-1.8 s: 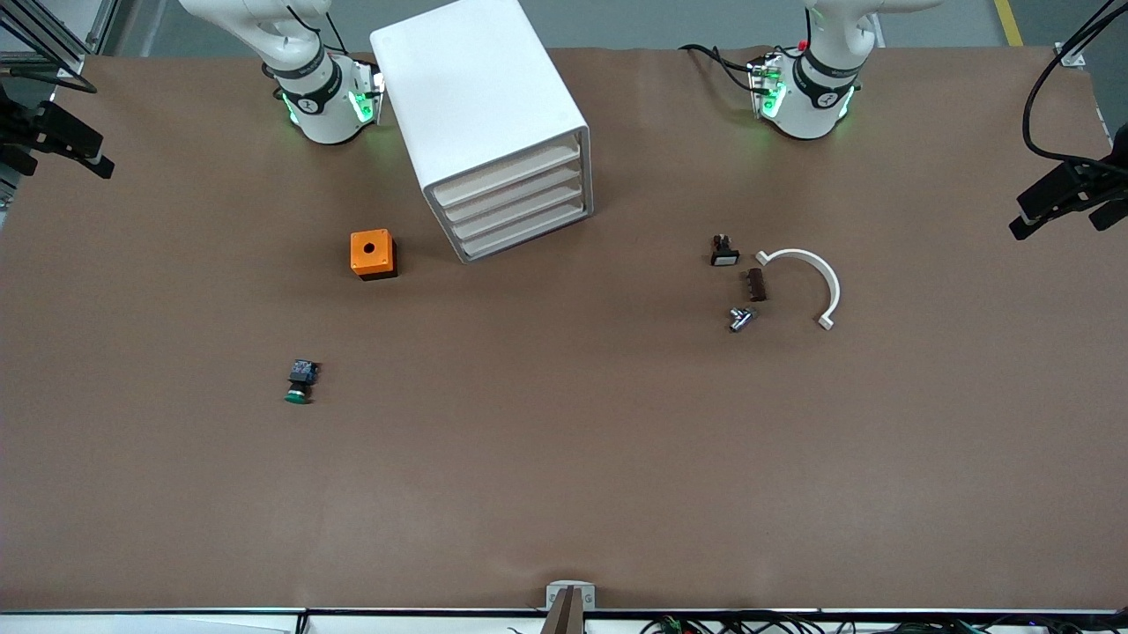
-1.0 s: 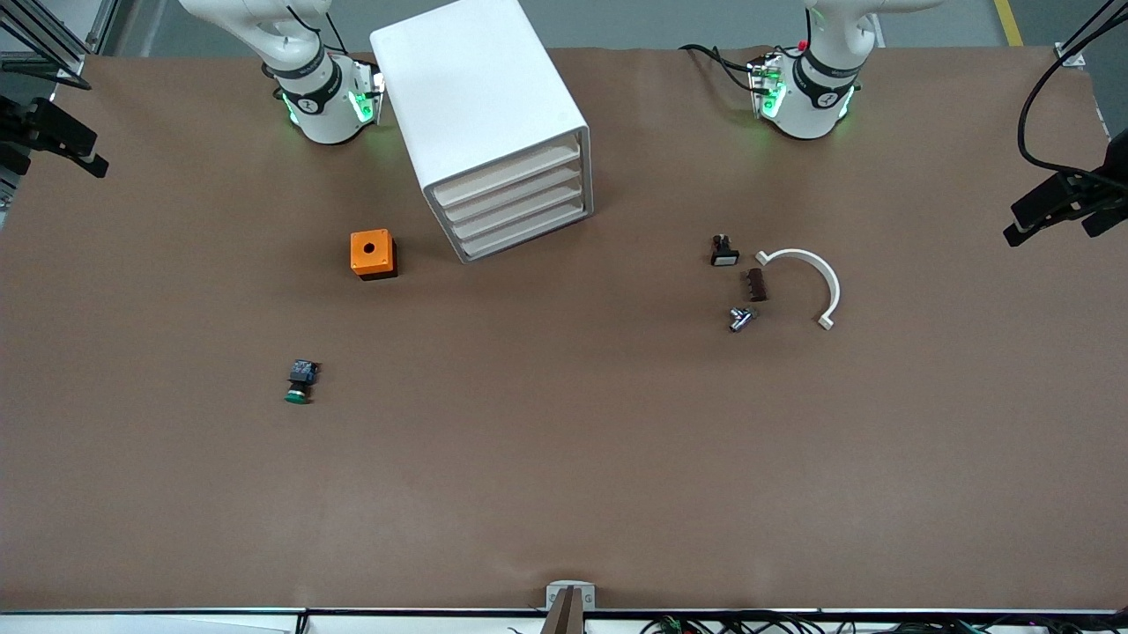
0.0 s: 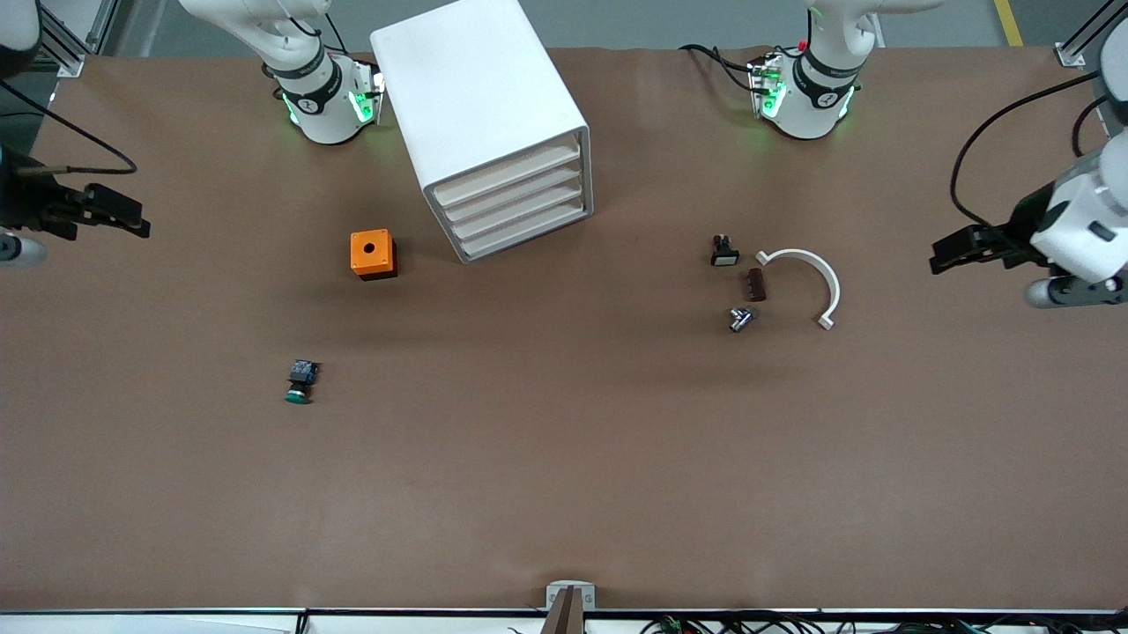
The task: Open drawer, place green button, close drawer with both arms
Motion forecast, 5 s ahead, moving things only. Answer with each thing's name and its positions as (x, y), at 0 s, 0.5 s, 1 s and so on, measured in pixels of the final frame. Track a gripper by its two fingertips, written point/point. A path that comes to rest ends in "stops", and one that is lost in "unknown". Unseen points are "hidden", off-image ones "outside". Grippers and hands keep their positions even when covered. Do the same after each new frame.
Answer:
robot's left gripper: (930, 269)/(997, 263) (817, 276)/(880, 262) (722, 281)/(777, 256) (641, 285)/(679, 247) (610, 300)/(630, 253) (590, 298)/(595, 255) (574, 285)/(572, 246) (565, 263)/(562, 233) (559, 229)/(559, 213) (555, 213)/(555, 197) (552, 199)/(552, 186)
robot's right gripper: (80, 235)/(147, 232) (101, 295)/(164, 295) (143, 324)/(197, 329) (189, 348)/(237, 356) (231, 371)/(276, 381) (256, 378)/(300, 389) (265, 377)/(307, 390) (274, 374)/(315, 388) (283, 370)/(316, 381) (295, 371)/(313, 378) (293, 369)/(311, 377)

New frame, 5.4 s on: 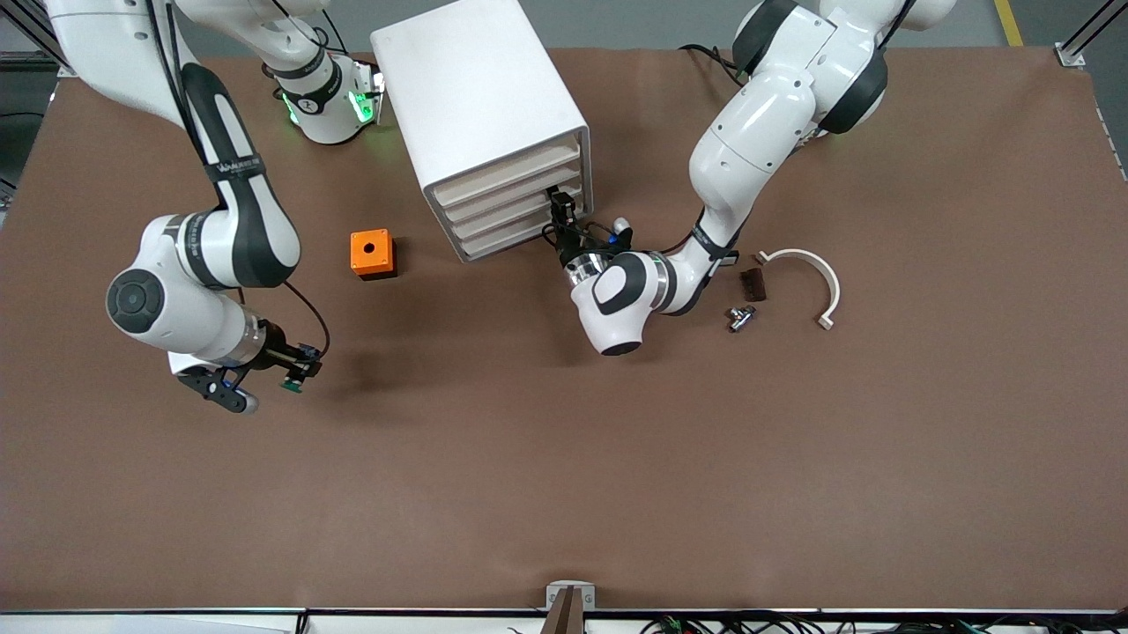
green push button: (298, 372) (356, 348) (408, 324) (456, 294) (493, 263) (523, 238) (542, 229) (554, 229) stops
white drawer: (506, 194) (508, 198) (513, 208) (526, 227) (531, 237) stops
robot's left gripper: (549, 191)/(549, 185) (551, 192)/(551, 189) (560, 211)/(560, 207) (569, 239)/(569, 235) (579, 262)/(578, 257) (580, 281)/(584, 258) (571, 301)/(591, 263) (576, 314)/(609, 279) (575, 339)/(614, 312) (597, 365)/(639, 341) (588, 369)/(633, 348)
robot's right gripper: (299, 357)/(316, 367) (352, 334)/(369, 346) (411, 308)/(427, 322) (462, 277)/(476, 293) (500, 249)/(512, 265) (532, 223)/(543, 240) (548, 218)/(558, 235) (558, 217)/(568, 234) (562, 221)/(571, 238) stops

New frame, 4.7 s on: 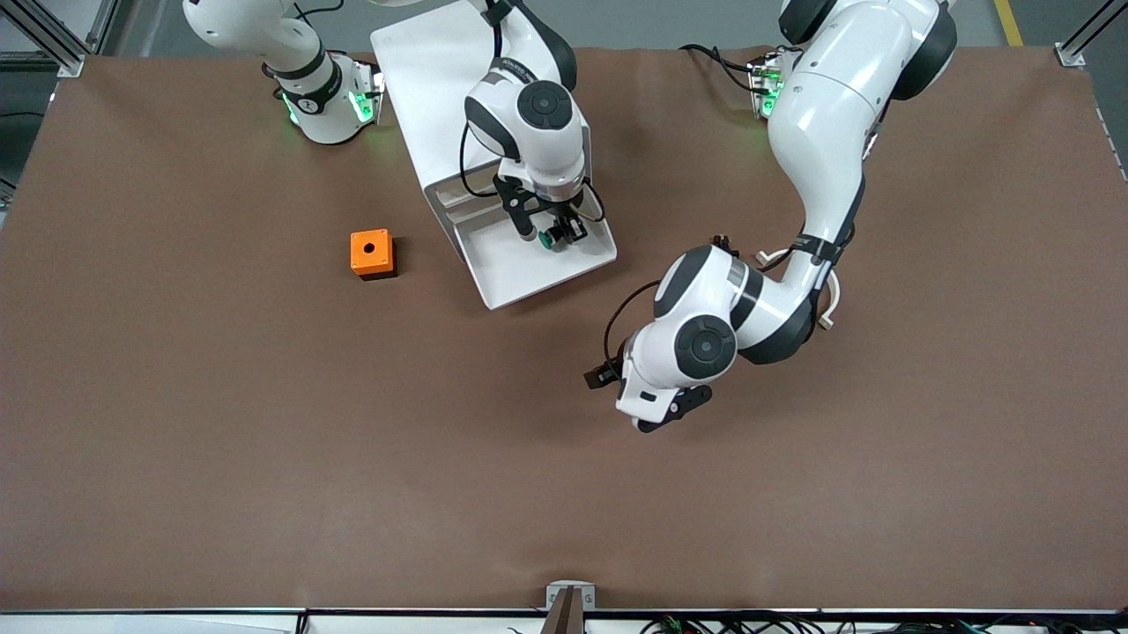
white drawer: (534, 243) (534, 243) (534, 243) (534, 243) (534, 243) (534, 243) (534, 243) (534, 243) (530, 235) (519, 218) (511, 203)
robot's left gripper: (596, 373)/(640, 352) (586, 366)/(630, 345) (578, 369)/(621, 347) (565, 353)/(608, 333) (565, 343)/(607, 325) (565, 341)/(607, 323) (552, 322)/(593, 301) (535, 309)/(577, 288) (527, 292)/(568, 274) (517, 273)/(558, 257) (507, 256)/(549, 241)
robot's right gripper: (562, 221)/(572, 237) (558, 209)/(578, 245) (564, 218)/(585, 255) (547, 230)/(573, 269) (506, 238)/(545, 272) (387, 257)/(437, 284) (272, 271)/(329, 288) (178, 271)/(237, 279) (125, 268)/(185, 275) (102, 266)/(162, 276) (90, 267)/(153, 275)

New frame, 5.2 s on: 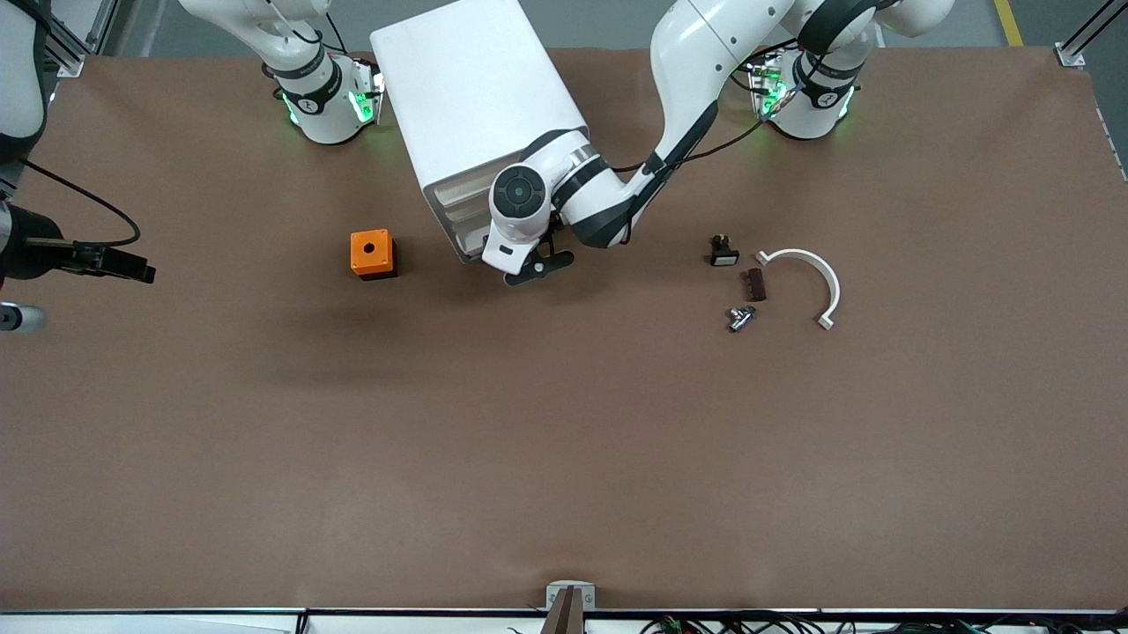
robot's left gripper: (502, 248)/(543, 232) (496, 236)/(537, 220) (495, 235)/(535, 217) (498, 251)/(538, 231) (535, 286)/(579, 266) (636, 302)/(690, 285) (726, 274)/(788, 267) (819, 236)/(886, 238) (904, 221)/(972, 218) (956, 231)/(1022, 225) (1046, 277)/(1118, 265)
robot's right gripper: (87, 267)/(150, 275) (63, 249)/(130, 256) (50, 230)/(117, 239) (33, 202)/(104, 210) (43, 189)/(113, 195) (47, 180)/(116, 186) (45, 180)/(114, 186) (41, 183)/(110, 189) (35, 184)/(106, 190) stops

